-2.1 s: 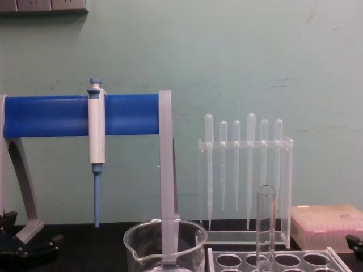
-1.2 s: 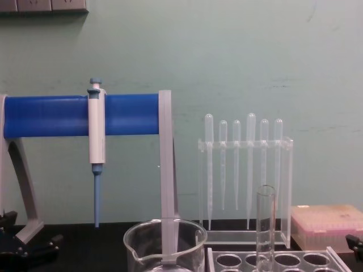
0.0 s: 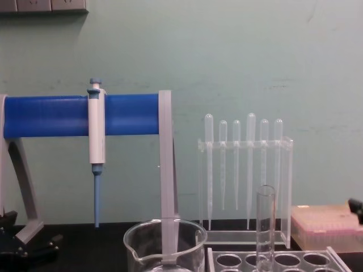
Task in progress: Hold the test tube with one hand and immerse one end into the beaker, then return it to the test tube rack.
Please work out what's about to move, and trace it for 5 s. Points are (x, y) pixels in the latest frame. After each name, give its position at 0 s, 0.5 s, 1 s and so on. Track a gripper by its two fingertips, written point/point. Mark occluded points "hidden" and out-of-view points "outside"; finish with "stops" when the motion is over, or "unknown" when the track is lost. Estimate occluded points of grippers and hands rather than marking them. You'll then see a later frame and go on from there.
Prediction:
glass test tube: (265, 252) (265, 252) (265, 252) (265, 252) (265, 252) (265, 252) (266, 250) (267, 248) (268, 246) (268, 219) (269, 174)
robot's right gripper: (354, 204)/outside outside (354, 253)/outside (303, 263)/(312, 218) (259, 245)/(275, 208) (246, 243)/(263, 208) (248, 239)/(262, 210) (253, 230)/(259, 216) (255, 227)/(260, 218) (255, 194)/(259, 187) (257, 135)/(259, 130)

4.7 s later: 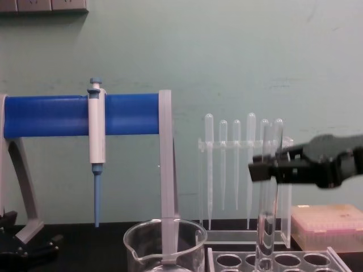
glass test tube: (268, 201) (270, 156) (271, 143) stops
robot's right gripper: (255, 172)/(258, 165) (257, 123)/(260, 118) (258, 109)/(260, 105) stops

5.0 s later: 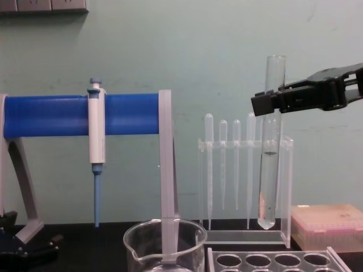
glass test tube: (271, 142) (271, 142) (271, 142) (271, 142) (271, 142) (271, 142) (271, 142) (271, 142) (267, 136) (231, 118) (200, 134)
robot's right gripper: (258, 108)/(261, 104) (258, 108)/(261, 104) (258, 108)/(261, 104) (258, 108)/(261, 104) (258, 108)/(261, 104) (258, 108)/(261, 104) (258, 108)/(261, 104) (258, 108)/(261, 104) (258, 108)/(261, 104) (222, 79)/(225, 75) (171, 96)/(175, 93)

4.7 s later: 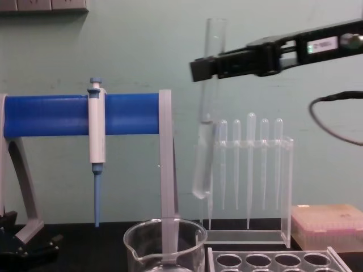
glass test tube: (209, 109) (193, 152) (178, 194) (170, 223) (171, 231) stops
robot's right gripper: (195, 74)/(199, 71) (162, 115)/(167, 111) (153, 169)/(158, 163) (157, 202)/(162, 195) (158, 207)/(163, 200) stops

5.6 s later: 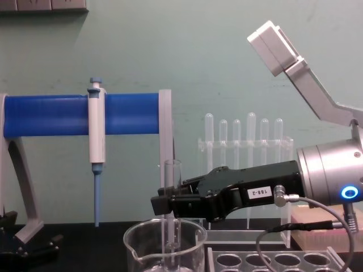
glass test tube: (172, 231) (172, 231) (172, 231) (172, 231) (172, 231) (172, 231) (172, 231) (172, 231) (172, 230) (172, 199) (173, 150)
robot's right gripper: (158, 206)/(163, 198) (158, 206)/(163, 198) (158, 206)/(163, 198) (158, 206)/(163, 198) (158, 206)/(163, 198) (158, 206)/(163, 198) (158, 206)/(163, 198) (158, 206)/(163, 198) (158, 206)/(163, 198) (160, 180)/(165, 172) (159, 119)/(165, 114)

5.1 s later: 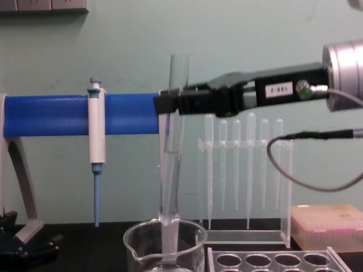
glass test tube: (173, 140) (210, 112) (256, 131) (272, 160) (271, 180) (270, 197) (269, 210) (268, 223) (267, 234) (268, 240) (270, 244)
robot's right gripper: (161, 106)/(166, 102) (195, 72)/(199, 68) (252, 89)/(256, 84) (264, 141)/(267, 135) (261, 155)/(265, 148) (258, 163)/(262, 156) (257, 180)/(261, 173) (254, 196)/(258, 189) (253, 210)/(257, 203) (253, 213)/(257, 205) (250, 215)/(257, 202)

